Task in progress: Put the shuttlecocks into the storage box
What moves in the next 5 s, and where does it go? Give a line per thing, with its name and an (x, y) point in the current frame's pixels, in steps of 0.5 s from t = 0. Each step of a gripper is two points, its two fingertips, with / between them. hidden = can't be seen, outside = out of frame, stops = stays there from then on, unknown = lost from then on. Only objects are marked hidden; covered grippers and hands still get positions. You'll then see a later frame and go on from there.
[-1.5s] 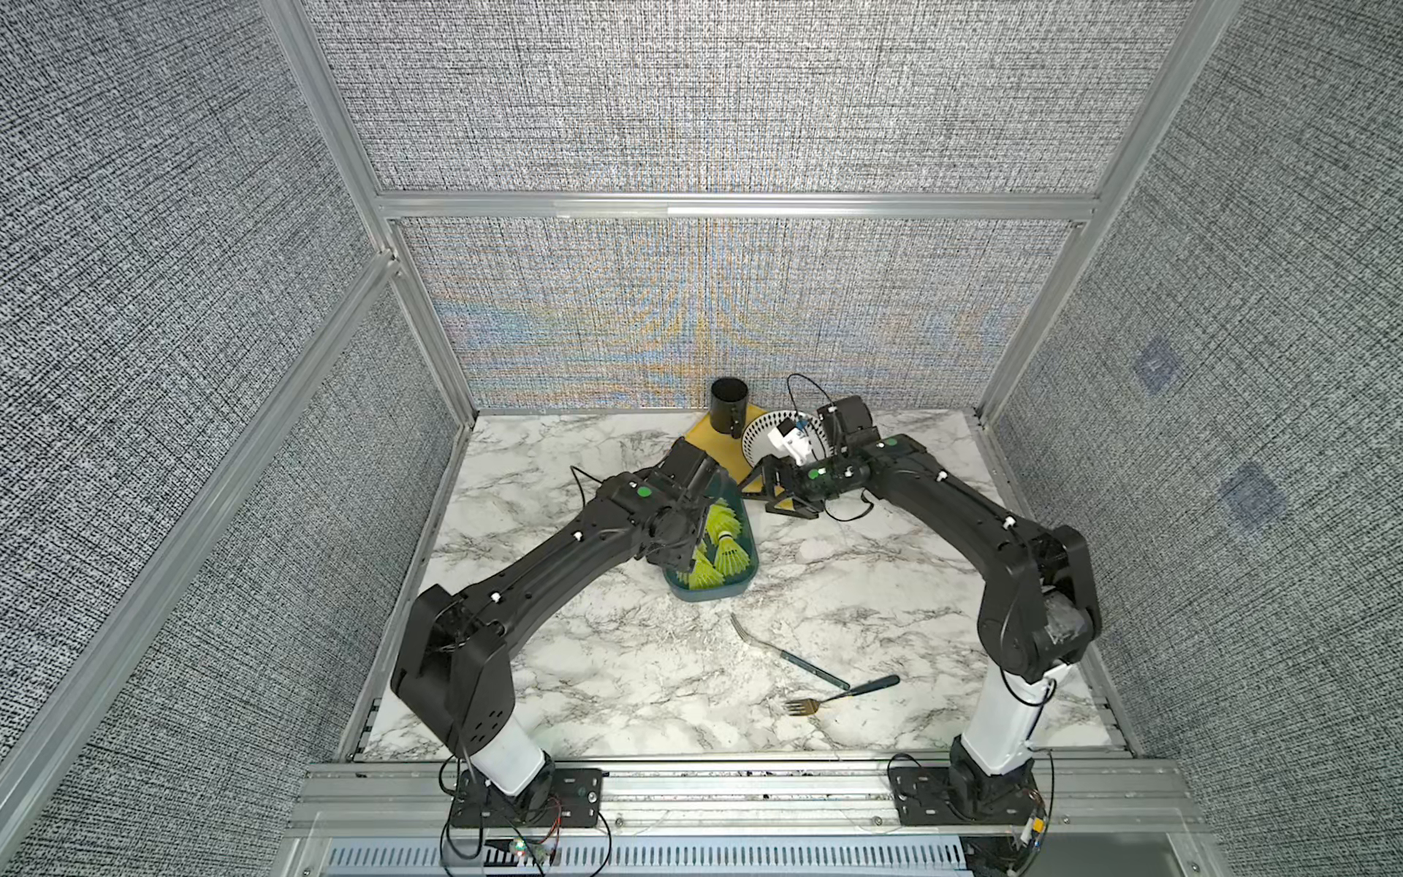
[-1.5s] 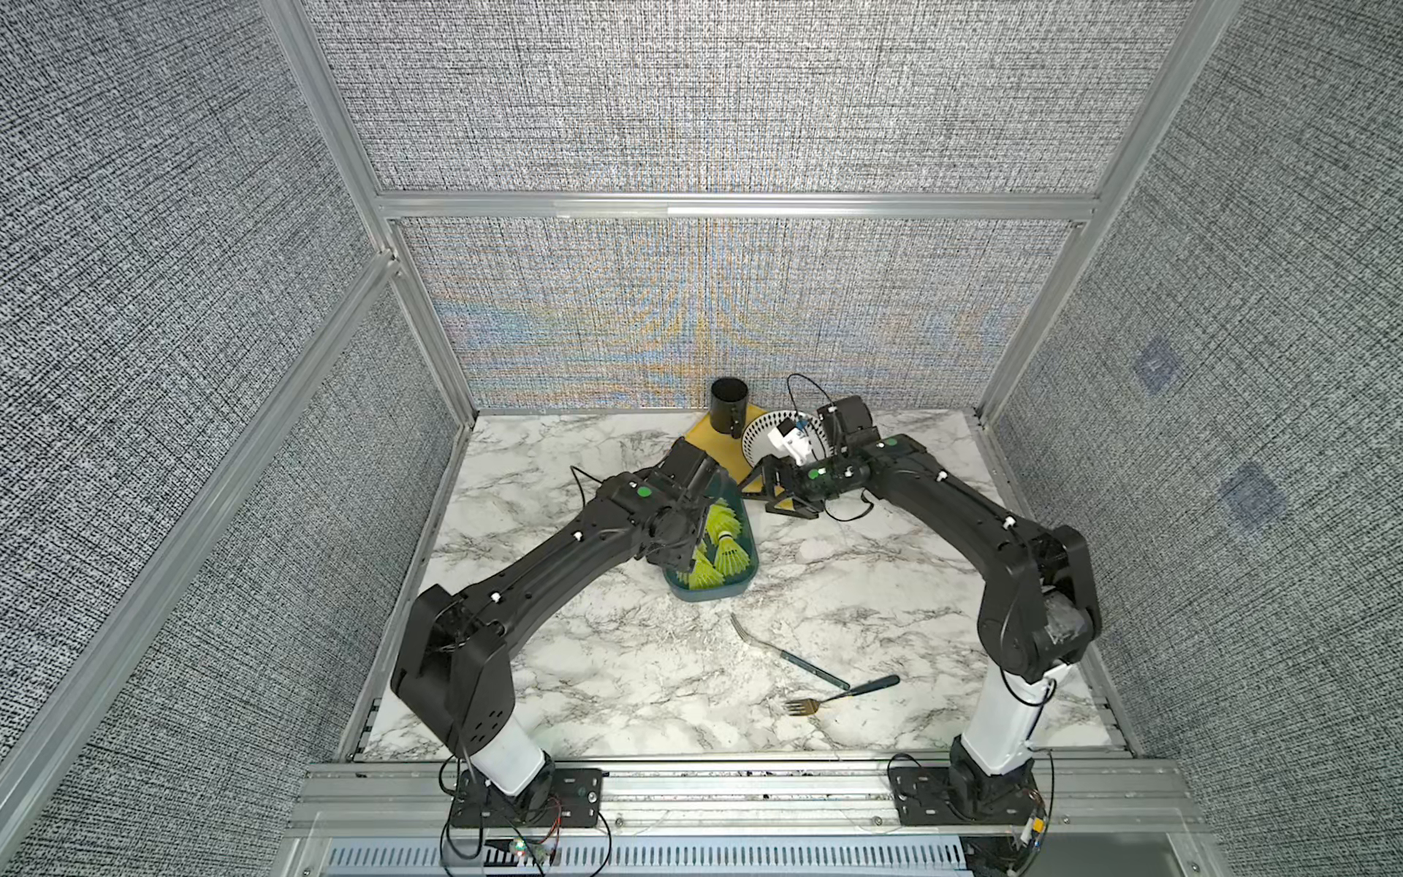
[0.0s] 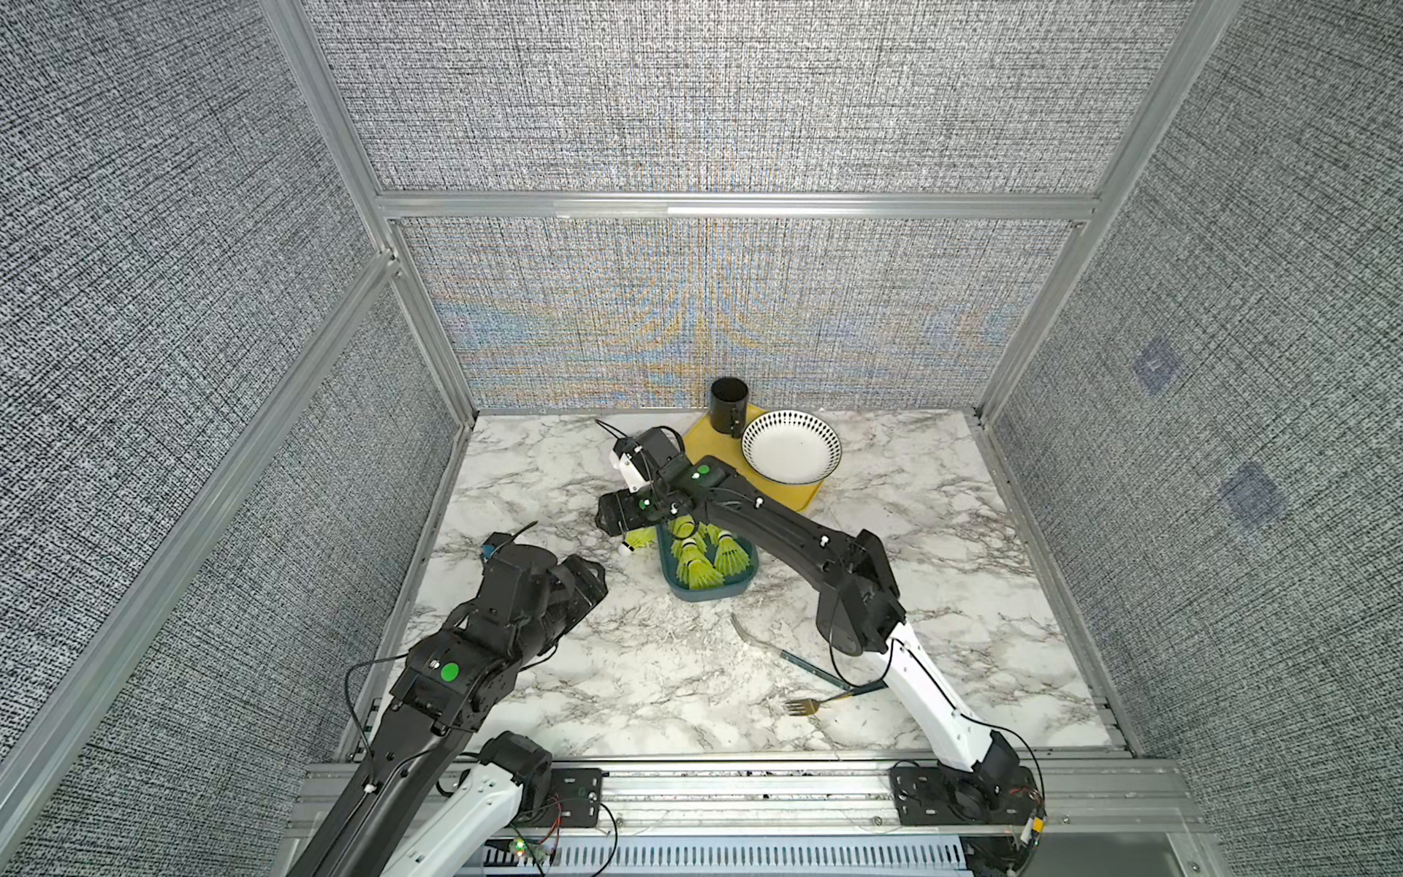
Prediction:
yellow-green shuttlecock: (638, 537) (637, 539) (636, 541) (633, 540) (630, 537) (639, 533) (698, 520) hidden hidden (732, 511) hidden
robot's left gripper: (568, 600)/(602, 568) (568, 599)/(602, 566) (568, 595)/(603, 562) (565, 613)/(603, 577) (571, 642)/(601, 602) (575, 625)/(605, 585) (617, 579)/(646, 546) (662, 576)/(694, 555) (647, 598)/(682, 581) (643, 609)/(678, 594) (639, 613)/(674, 598)
robot's right gripper: (599, 520)/(638, 510) (603, 526)/(645, 514) (609, 534)/(644, 527) (615, 536)/(639, 536) (623, 540)/(628, 540) (621, 516)/(622, 516) (699, 522)/(701, 522) (742, 565)/(743, 566) (741, 568)/(742, 569) (738, 562)/(739, 563) (734, 554)/(734, 555)

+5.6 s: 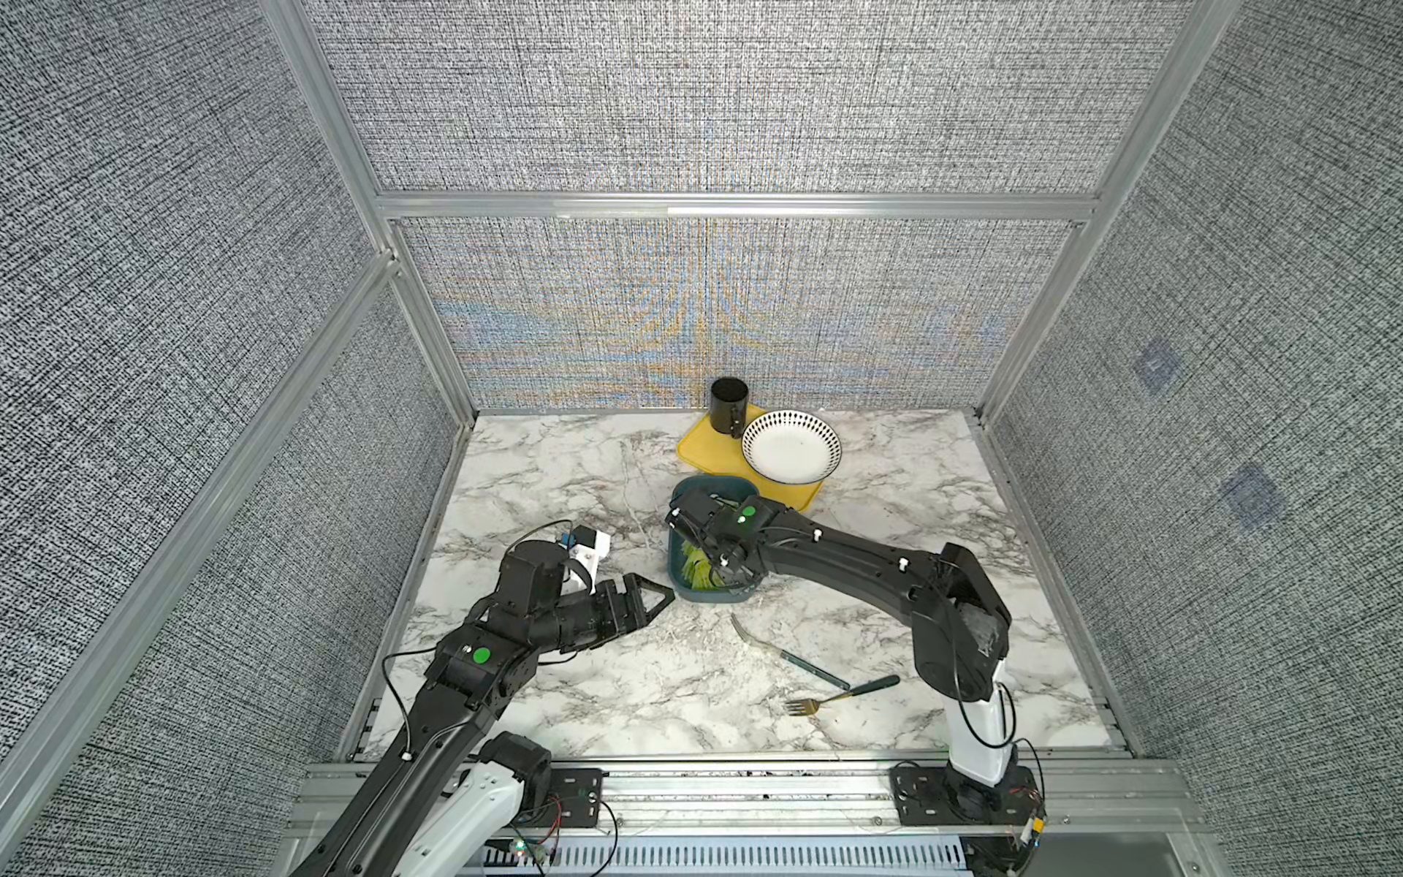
robot's left gripper: (638, 612)/(673, 595) (639, 610)/(674, 593) (639, 610)/(674, 593) (640, 619)/(674, 601) (647, 612)/(680, 588) (657, 602)/(688, 574) (658, 597)/(687, 569) stops
robot's right gripper: (732, 556)/(733, 558) (734, 552)/(735, 553) (736, 546)/(736, 548) (736, 541)/(737, 543) (733, 541)/(733, 542) (730, 536)/(735, 548) (723, 532)/(735, 559) (717, 530)/(735, 572) (723, 531)/(737, 562) stops

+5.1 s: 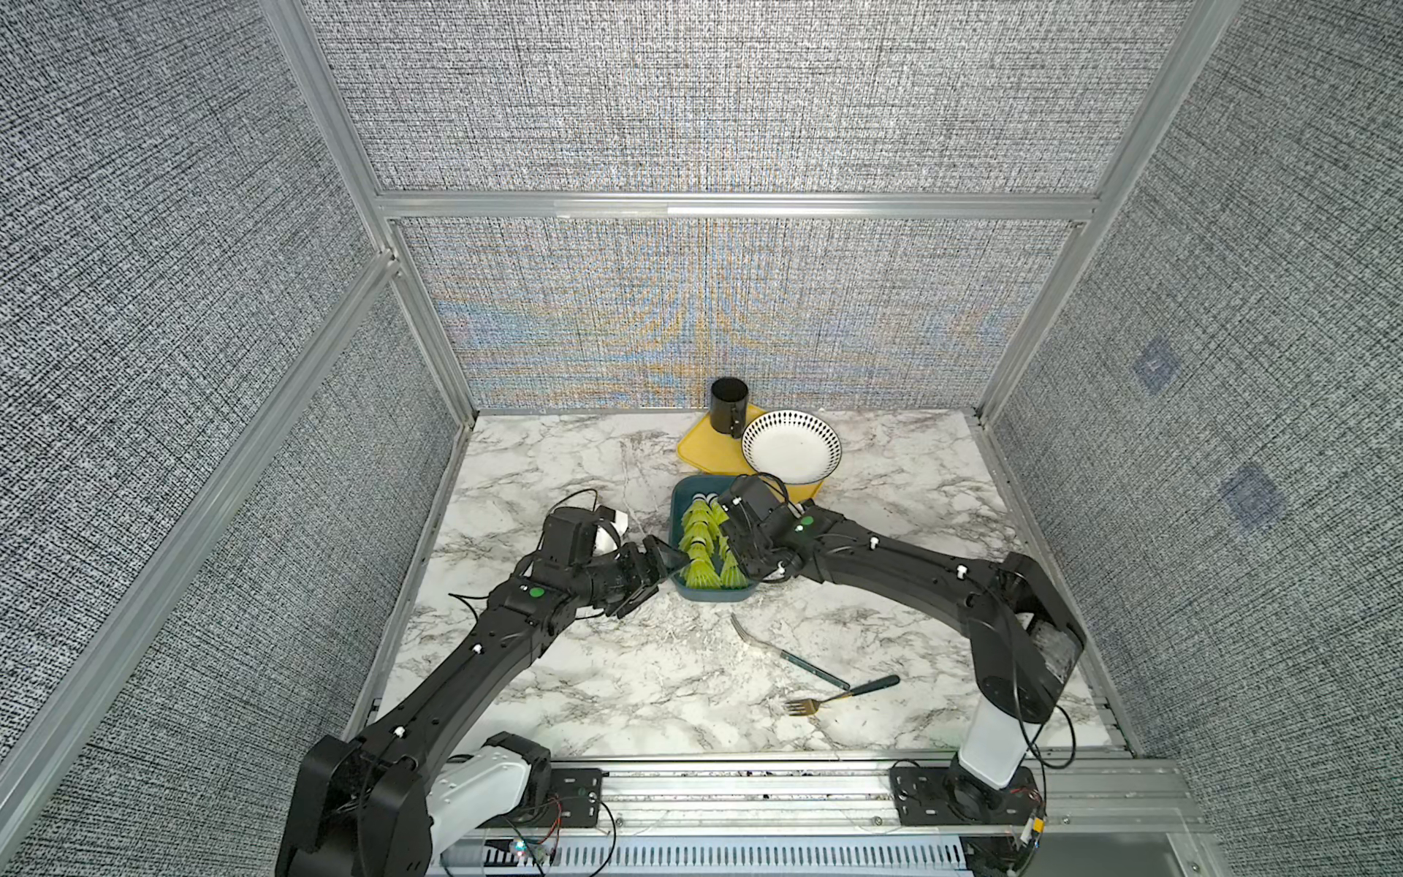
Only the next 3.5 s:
robot's left gripper: (658, 586)/(688, 559) (651, 587)/(683, 560) (638, 585)/(676, 557) (549, 575)/(603, 544) (518, 552)/(577, 545) (501, 542)/(557, 534) (501, 540)/(557, 529) (506, 529)/(561, 519)
robot's right gripper: (730, 526)/(744, 552) (748, 491)/(785, 530) (778, 506)/(827, 522) (871, 525)/(932, 539) (908, 544)/(969, 559) (908, 539)/(965, 549) (904, 533)/(960, 540) (903, 524)/(959, 530)

